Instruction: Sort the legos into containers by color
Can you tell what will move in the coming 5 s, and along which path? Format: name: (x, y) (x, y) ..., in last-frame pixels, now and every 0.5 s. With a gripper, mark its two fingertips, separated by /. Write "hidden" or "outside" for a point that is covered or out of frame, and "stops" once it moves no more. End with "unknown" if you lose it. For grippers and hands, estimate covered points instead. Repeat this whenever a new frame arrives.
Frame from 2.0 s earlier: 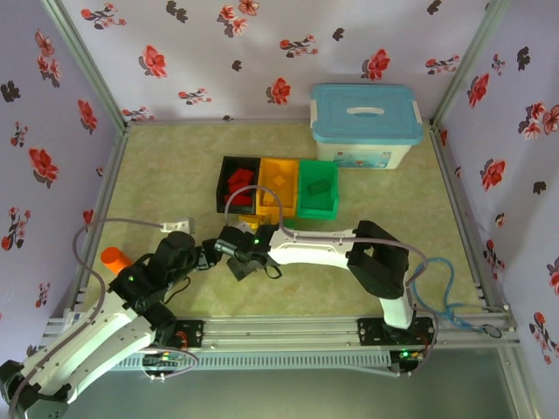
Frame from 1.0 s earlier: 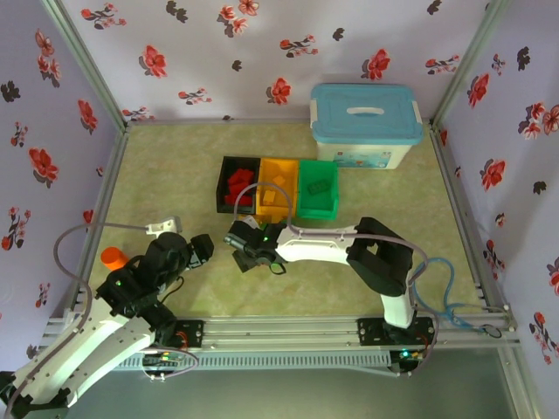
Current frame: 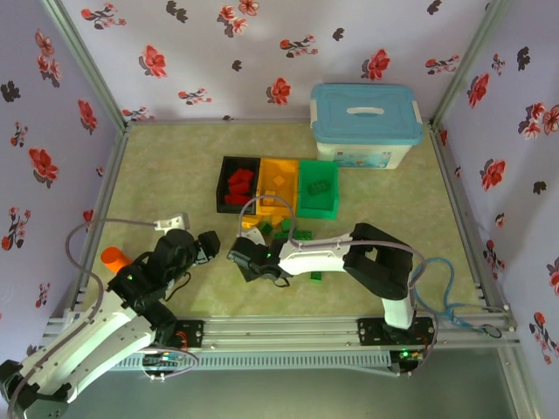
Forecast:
rounded yellow lego piece: hidden hidden hidden (254, 237) (254, 237) (254, 237) hidden hidden hidden hidden (285, 197)
robot's left gripper: (192, 241)/(213, 235) (191, 240)/(213, 235) (190, 240)/(212, 235) (189, 240)/(210, 235) (196, 244)/(218, 240) (219, 244)/(244, 244) (237, 236)/(261, 237) (246, 236)/(267, 239) (256, 232)/(268, 235) (270, 195)/(282, 198) (267, 179)/(291, 185)
robot's right gripper: (250, 265)/(270, 255) (253, 264)/(263, 258) (238, 237)/(247, 231) (239, 188)/(247, 185) (231, 190)/(259, 178) (267, 200)/(298, 190) (295, 220)/(326, 214) (301, 224)/(332, 220) (305, 225)/(337, 222) (308, 228)/(339, 226) (311, 228)/(342, 227)

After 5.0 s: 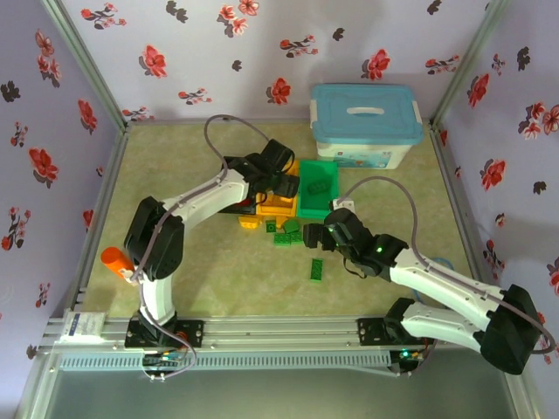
black bin: (238, 185) (238, 185) (238, 185) (238, 184) (238, 184) (238, 184) (238, 184) (238, 184) (238, 184) (236, 183) (226, 179)
yellow bin: (278, 187) (278, 187) (278, 187) (278, 187) (278, 187) (278, 187) (278, 187) (278, 187) (278, 187) (275, 185) (265, 181)
green bin: (317, 189) (317, 189) (317, 189) (317, 189) (317, 189) (317, 189) (317, 189) (317, 189) (317, 189) (315, 188) (305, 183)
rounded yellow lego piece: (285, 197) (285, 197) (285, 197) (285, 197) (285, 197) (285, 197) (286, 197) (287, 197) (287, 197) (285, 196) (275, 191)
long yellow lego brick: (249, 223) hidden hidden hidden hidden hidden (276, 196) (276, 196) (276, 196) (274, 194) (265, 189)
robot's left gripper: (267, 179)/(291, 185) (241, 205)/(265, 208) (228, 225)/(254, 226) (239, 216)/(263, 218) (241, 218)/(258, 220) (243, 198)/(261, 199) (260, 177)/(284, 180) (256, 193)/(279, 197) (254, 182)/(274, 185) (252, 184)/(259, 184) (239, 182)/(250, 182)
robot's right gripper: (311, 228)/(342, 227) (294, 230)/(323, 225) (279, 229)/(307, 223) (286, 228)/(314, 223) (291, 231)/(320, 226) (292, 229)/(321, 225) (298, 227)/(326, 223) (306, 228)/(335, 226) (316, 222)/(345, 223) stops

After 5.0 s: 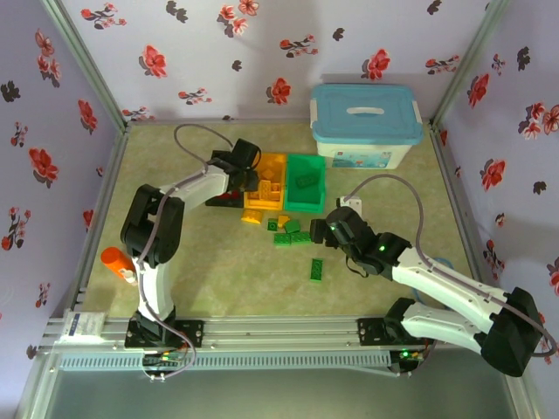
sloped yellow lego brick: (252, 216) (252, 216) hidden hidden hidden hidden hidden (270, 179) stops
robot's left gripper: (239, 182)/(250, 182) (231, 194)/(255, 194) (238, 217)/(262, 218) (242, 213)/(266, 214) (246, 214)/(262, 215) (245, 212)/(260, 213) (253, 178)/(268, 179) (253, 158)/(276, 160) (243, 174)/(269, 176) (223, 222)/(249, 224) (210, 233)/(236, 232)
robot's right gripper: (318, 223)/(347, 225) (318, 224)/(347, 226) (317, 224)/(345, 226) (318, 226)/(347, 227) (319, 226)/(347, 228) (319, 225)/(348, 227) (320, 225)/(348, 227) (321, 224)/(349, 227) (311, 234)/(340, 234) (279, 218)/(300, 213) (276, 222)/(292, 217)

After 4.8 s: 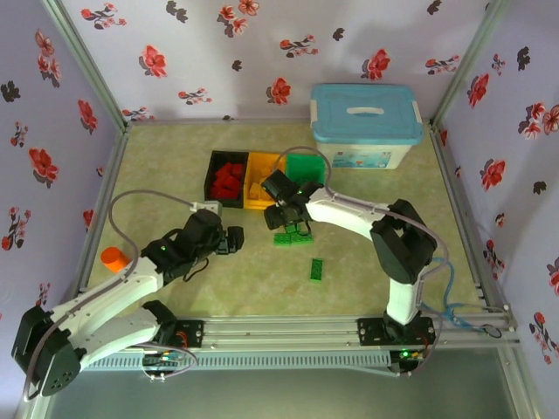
robot's left gripper: (212, 231)/(238, 231) (210, 234)/(236, 233) (210, 235)/(236, 234) (211, 235)/(237, 234) (211, 238)/(237, 238) (217, 243)/(243, 245) (243, 226)/(269, 232) (262, 212)/(283, 218) (266, 213)/(283, 218) (271, 215)/(280, 218) (277, 201)/(287, 204)
robot's right gripper: (274, 220)/(291, 215) (281, 221)/(297, 216) (281, 223)/(294, 219) (281, 216)/(292, 212) (272, 191)/(284, 186) (262, 173)/(289, 163) (280, 190)/(310, 181) (300, 204)/(329, 198) (309, 209)/(336, 204) (312, 210)/(338, 206) (318, 211)/(344, 209)

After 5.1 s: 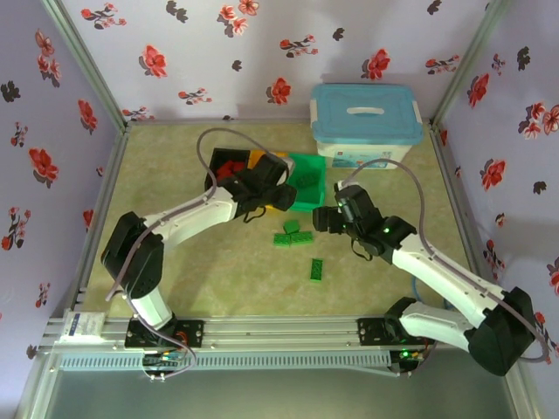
long green lego brick: (316, 269) (316, 269) (316, 269) hidden hidden hidden hidden hidden (301, 183) stops
robot's left gripper: (281, 192)/(291, 195) (300, 166)/(316, 173) (284, 175)/(307, 185) (253, 196)/(278, 204) (232, 218)/(257, 224) (222, 233)/(248, 237) (225, 254)/(250, 259) (232, 255)/(257, 260) (236, 254)/(260, 259) (247, 247)/(272, 253) (266, 239)/(289, 243)
robot's right gripper: (320, 212)/(346, 211) (332, 223)/(359, 224) (329, 243)/(354, 244) (312, 265)/(334, 264) (314, 270)/(329, 269) (300, 249)/(310, 248) (297, 180)/(306, 179) (297, 170)/(306, 169) (287, 175)/(315, 172) (301, 190)/(332, 188) (319, 222)/(350, 223)

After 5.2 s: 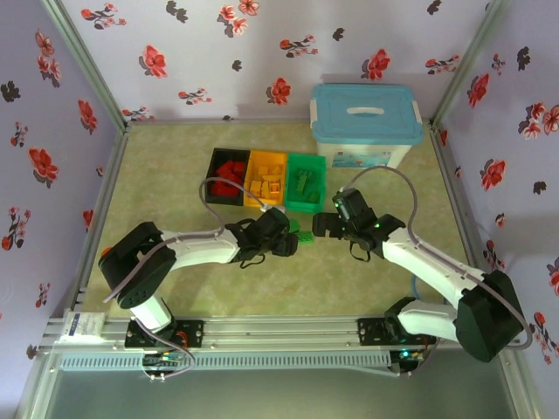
robot's left gripper: (271, 237)/(292, 241) (270, 238)/(288, 241) (259, 237)/(276, 238) (259, 234)/(281, 236) (261, 239)/(274, 241) (271, 229)/(285, 232) (287, 209)/(300, 214) (294, 193)/(307, 197) (293, 178)/(313, 183) (281, 193)/(301, 198) (264, 209)/(285, 214)
robot's right gripper: (320, 223)/(350, 224) (322, 224)/(352, 225) (322, 222)/(352, 225) (322, 222)/(352, 225) (322, 225)/(352, 228) (323, 226)/(353, 230) (325, 229)/(355, 234) (328, 231)/(357, 235) (329, 231)/(359, 236) (329, 232)/(359, 237) (317, 240)/(346, 241)

